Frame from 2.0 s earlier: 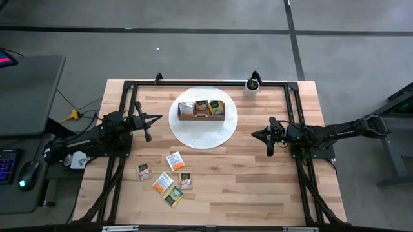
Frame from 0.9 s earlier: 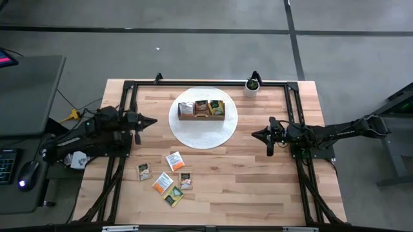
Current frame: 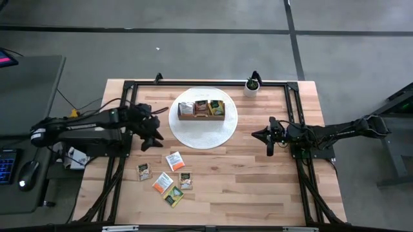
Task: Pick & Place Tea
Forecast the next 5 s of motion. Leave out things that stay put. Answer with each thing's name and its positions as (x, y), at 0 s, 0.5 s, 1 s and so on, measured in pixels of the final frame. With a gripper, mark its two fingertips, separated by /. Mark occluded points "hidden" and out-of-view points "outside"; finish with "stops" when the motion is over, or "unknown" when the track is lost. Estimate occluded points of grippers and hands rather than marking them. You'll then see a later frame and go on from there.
white and orange tea packet: (175, 161) (175, 161) (175, 161) (175, 161) (175, 161) (175, 161) (176, 161) (177, 162) (179, 160) (180, 158) (182, 155)
robot's left gripper: (164, 139)/(163, 145) (168, 147)/(168, 152) (167, 152)/(169, 156) (168, 155)/(170, 159) (168, 156)/(170, 160) (168, 157)/(170, 161) (169, 157)/(171, 161) (171, 158)/(173, 162) (172, 158)/(173, 160) (172, 159)/(172, 159) (175, 154)/(175, 154)

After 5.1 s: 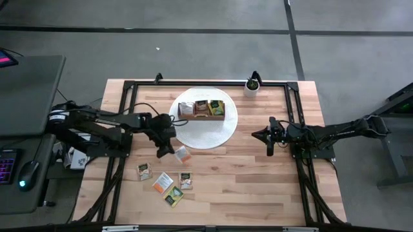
white and orange tea packet: (183, 155) (183, 131) (183, 114) (186, 109) stops
robot's left gripper: (176, 152)/(176, 152) (173, 124)/(173, 125) (174, 108)/(174, 108) (180, 105)/(180, 105) (180, 105)/(180, 105) (181, 106)/(181, 106) (182, 104)/(182, 104) (180, 104)/(180, 105) (181, 99)/(179, 107) (177, 112)/(175, 121) (181, 146)/(176, 154)

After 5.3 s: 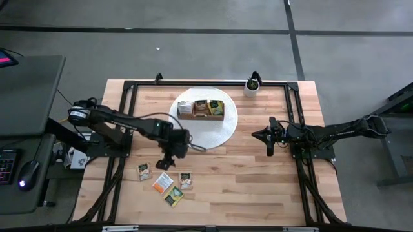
beige tea packet with dark label: (186, 180) (186, 180) (186, 180) (186, 180) (186, 180) (186, 180) (187, 182) (188, 179) (187, 179) (190, 164) hidden
robot's left gripper: (180, 158)/(176, 166) (183, 165)/(180, 173) (182, 164)/(181, 173) (181, 169)/(180, 177) (183, 169)/(183, 178) (184, 168)/(184, 176) (184, 167)/(184, 175) (185, 170)/(185, 172) (185, 171)/(185, 171) (189, 157)/(189, 157) (196, 132)/(196, 132)

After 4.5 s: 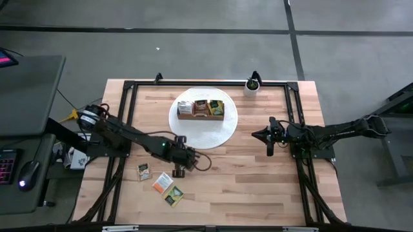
beige tea packet with dark label: (190, 164) hidden hidden hidden hidden (202, 110) stops
robot's left gripper: (189, 157)/(189, 157) (196, 132)/(196, 132) (199, 114)/(199, 114) (200, 116)/(200, 116) (201, 115)/(201, 115) (198, 106)/(198, 106) (198, 101)/(198, 101) (201, 105)/(201, 105) (201, 109)/(201, 109) (198, 107)/(198, 107) (198, 106)/(198, 109)

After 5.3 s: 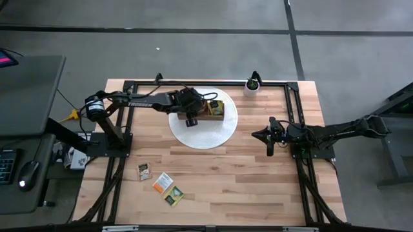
robot's left gripper: (197, 104)/(198, 110) (195, 114)/(195, 121) (183, 147)/(181, 154) (173, 179)/(168, 186) (168, 190)/(164, 197) (168, 197)/(163, 203) (169, 198)/(164, 204) (169, 198)/(164, 204) (171, 198)/(166, 203) (171, 198)/(168, 201) (171, 197)/(168, 200)

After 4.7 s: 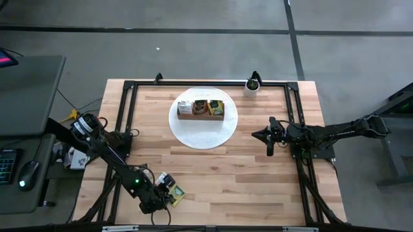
yellow-green tea packet: (175, 195) (175, 195) (175, 194) (176, 193) (179, 192) (183, 189) (194, 182) (206, 169) (209, 155) hidden hidden
robot's left gripper: (171, 198)/(168, 200) (171, 197)/(168, 200) (171, 197)/(170, 199) (173, 198)/(173, 198) (175, 197)/(175, 197) (179, 192)/(179, 192) (192, 184)/(192, 184) (204, 170)/(204, 170) (214, 156)/(214, 156) (221, 146)/(221, 146) (226, 141)/(226, 141)

